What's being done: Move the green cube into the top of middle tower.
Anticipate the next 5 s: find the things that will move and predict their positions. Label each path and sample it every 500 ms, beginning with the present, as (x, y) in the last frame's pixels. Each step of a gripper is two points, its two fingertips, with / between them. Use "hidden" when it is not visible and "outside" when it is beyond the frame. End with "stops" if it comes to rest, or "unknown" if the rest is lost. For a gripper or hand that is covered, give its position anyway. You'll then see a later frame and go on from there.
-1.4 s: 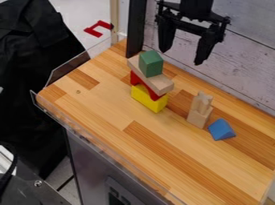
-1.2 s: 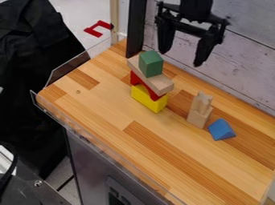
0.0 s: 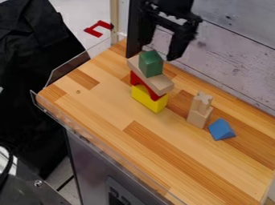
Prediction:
green cube: (151, 64) (151, 64) (151, 64) (150, 63) (149, 61) (177, 57) (197, 71) (205, 83) (206, 81) (205, 83) (207, 85)
robot gripper: (143, 45)/(171, 59) (139, 42)/(168, 56) (133, 51)/(160, 62) (130, 58)/(154, 69) (132, 64)/(151, 72) (160, 62)/(182, 70) (180, 76)/(202, 84) (188, 88)/(210, 95) (190, 86)/(211, 93) (187, 87)/(211, 94) (185, 89)/(214, 97)

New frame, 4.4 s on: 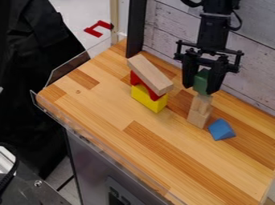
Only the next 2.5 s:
green cube: (205, 82) (207, 85) (208, 87) stops
robot gripper: (188, 87)/(211, 93) (186, 89)/(213, 97) (183, 91)/(216, 100) (181, 83)/(216, 93) (170, 61)/(206, 71) (162, 44)/(198, 54)

